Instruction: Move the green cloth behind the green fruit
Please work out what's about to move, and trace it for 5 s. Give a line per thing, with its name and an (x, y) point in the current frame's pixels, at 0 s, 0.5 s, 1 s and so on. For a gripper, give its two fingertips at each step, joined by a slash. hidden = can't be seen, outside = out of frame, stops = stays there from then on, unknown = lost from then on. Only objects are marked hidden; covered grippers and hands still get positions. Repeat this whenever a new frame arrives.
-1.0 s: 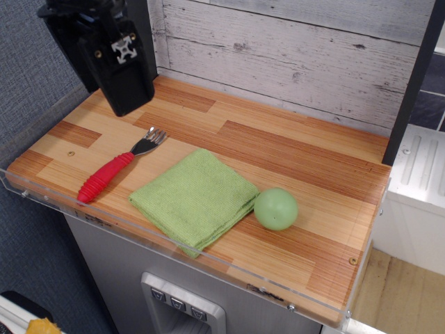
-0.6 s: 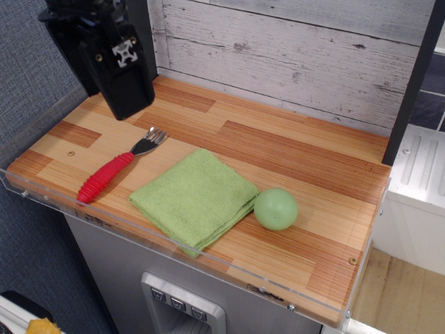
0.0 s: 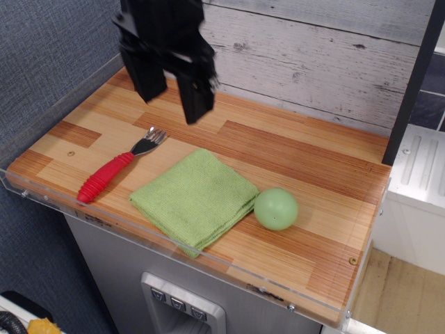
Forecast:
green cloth: (195, 199) (195, 199) (195, 199) (196, 197) (193, 191) (204, 174) (222, 157) (238, 150) (254, 145) (277, 147) (292, 148)
black robot gripper: (152, 97)/(197, 120) (171, 141)/(201, 160) (186, 184)/(193, 189) (187, 190)/(194, 194) (186, 190)/(193, 193) (198, 169)/(205, 171) (218, 152)/(225, 154) (234, 151)/(242, 153) (252, 147)/(259, 148) (275, 150)/(283, 151) (291, 152)/(300, 154)

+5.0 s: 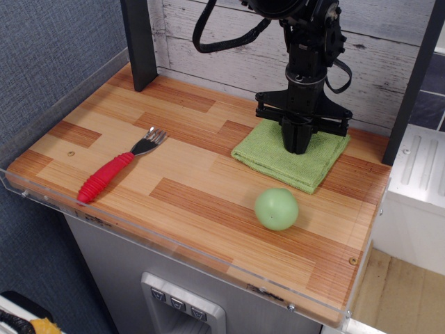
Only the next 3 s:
green cloth: (292, 148) (300, 155) (293, 150) stops
black robot gripper: (291, 152)/(300, 154) (297, 157)/(306, 158) (287, 149)/(319, 154) (277, 129)/(324, 137) (266, 109)/(317, 119) (219, 83)/(271, 93) (164, 64)/(213, 71)

